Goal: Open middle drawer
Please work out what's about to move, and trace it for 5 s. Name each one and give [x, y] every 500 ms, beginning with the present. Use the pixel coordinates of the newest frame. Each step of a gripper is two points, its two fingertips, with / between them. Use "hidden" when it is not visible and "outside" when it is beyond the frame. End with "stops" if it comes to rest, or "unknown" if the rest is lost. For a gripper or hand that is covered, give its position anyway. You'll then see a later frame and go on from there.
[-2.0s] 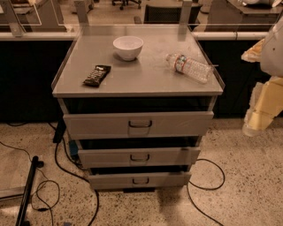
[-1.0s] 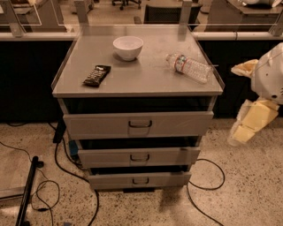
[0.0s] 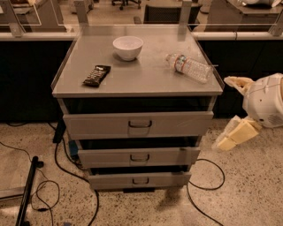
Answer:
robot gripper: [225, 79]/[215, 148] [216, 93]/[209, 158] [209, 107]/[202, 167] [206, 117]/[199, 172] [204, 121]/[199, 175] [198, 125]/[196, 177] [194, 127]/[194, 178] [189, 136]/[182, 183] [185, 141]/[176, 184] [182, 143]/[172, 185] [181, 143]/[170, 185]

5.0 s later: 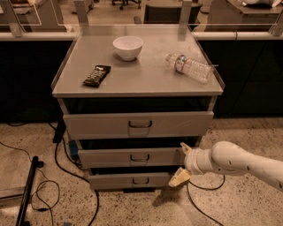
gray drawer with handle: [139, 154] [139, 154] [139, 154] [139, 154] [139, 155] [139, 159] [139, 160] [139, 162] stops
robot gripper: [181, 143]/[170, 185] [176, 143]/[168, 183] [173, 142]/[166, 180] [170, 143]/[165, 175] [168, 146]/[164, 166] [167, 153]/[164, 165] [166, 155]/[164, 164] [167, 159]/[165, 166] [167, 160]/[166, 167] stops

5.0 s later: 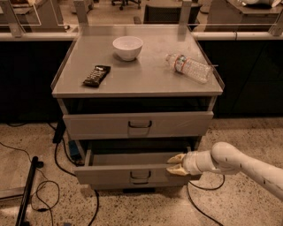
gray drawer with handle: [139, 164] [139, 164] [139, 167] [139, 170] [139, 170] [139, 170] [139, 169] [139, 170] [139, 173] [139, 175] [139, 177]
robot gripper: [168, 162]/[167, 169] [171, 161]/[168, 174] [174, 166]/[173, 177] [173, 174]/[172, 183] [173, 173]/[172, 182] [173, 172]/[172, 181] [174, 168]/[171, 184] [173, 173]/[172, 182] [175, 178]/[174, 187] [176, 182]/[175, 191] [178, 185]/[177, 194]

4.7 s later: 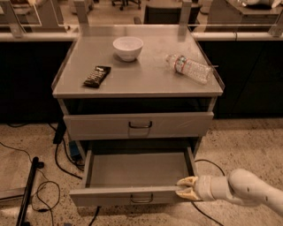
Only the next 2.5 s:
robot gripper: [177, 184]/[176, 192] [178, 186]/[177, 195] [178, 188]/[177, 197] [178, 188]/[177, 197] [180, 183]/[177, 200] [182, 178]/[176, 203]

